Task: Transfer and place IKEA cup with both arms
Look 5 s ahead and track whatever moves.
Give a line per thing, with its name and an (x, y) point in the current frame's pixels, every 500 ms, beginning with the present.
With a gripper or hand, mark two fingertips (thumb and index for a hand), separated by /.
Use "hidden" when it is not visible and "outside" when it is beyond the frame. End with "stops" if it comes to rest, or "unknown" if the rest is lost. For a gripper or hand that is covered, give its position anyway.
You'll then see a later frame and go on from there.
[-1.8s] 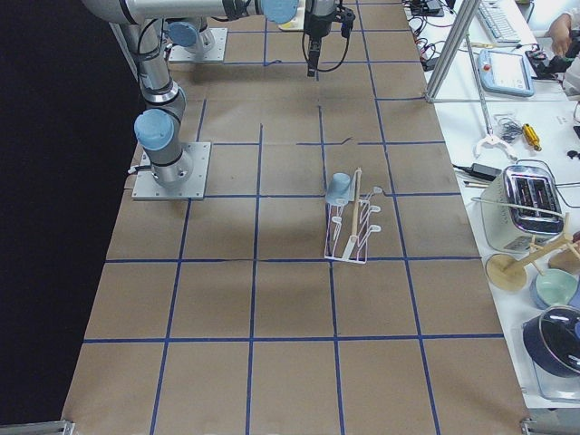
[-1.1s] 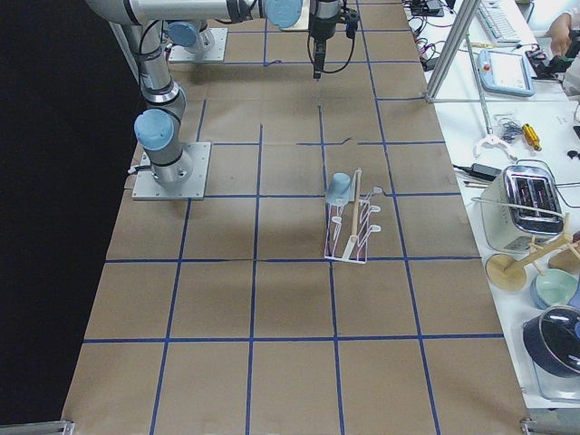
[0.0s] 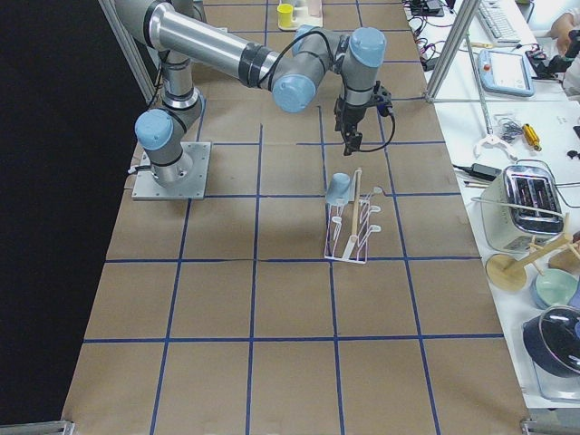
light blue cup: (339, 188) (339, 188) (339, 188) (339, 188) (339, 188) (339, 188) (338, 188) (338, 187) (334, 165) (327, 133) (321, 99)
black robot gripper: (349, 155)/(351, 148) (346, 172)/(348, 163) (343, 186)/(344, 177) (340, 194)/(341, 184) (342, 194)/(342, 185) (345, 194)/(344, 184) (346, 193)/(344, 183) (348, 190)/(345, 181) (345, 169)/(342, 161) (339, 139)/(337, 131) (333, 105)/(331, 98)
person's hand: (557, 43)/(563, 51) (556, 39)/(563, 47) (555, 39)/(562, 46) (553, 45)/(559, 54) (552, 47)/(558, 55) (552, 47)/(557, 55) (551, 47)/(555, 55) stops

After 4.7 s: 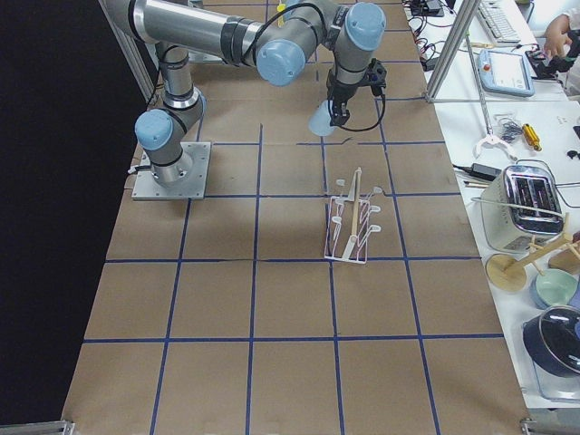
light blue cup: (324, 118) (319, 83) (314, 48) (309, 13) (305, 7) stops
black robot gripper: (336, 125)/(334, 117) (330, 87)/(328, 81) (325, 49)/(321, 46) (319, 10)/(315, 10) (315, 4)/(310, 4) (312, 4)/(307, 4) (312, 4)/(307, 4) (312, 4)/(307, 4) (313, 4)/(309, 3) (319, 3)/(314, 3) (324, 3)/(320, 2)

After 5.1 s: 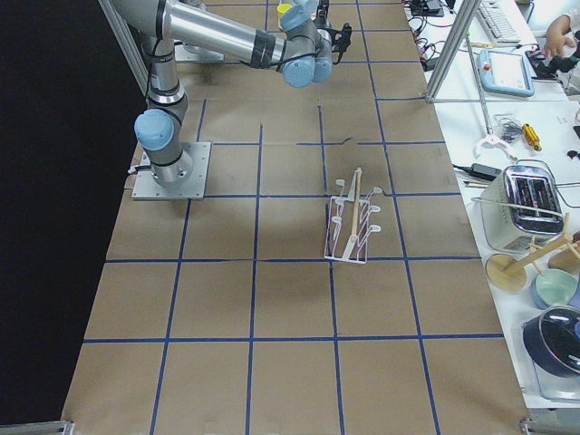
black robot gripper: (325, 3)/(321, 2) (324, 31)/(321, 28) (322, 58)/(321, 55) (321, 86)/(322, 81) (320, 87)/(322, 82) (320, 82)/(322, 77) stops

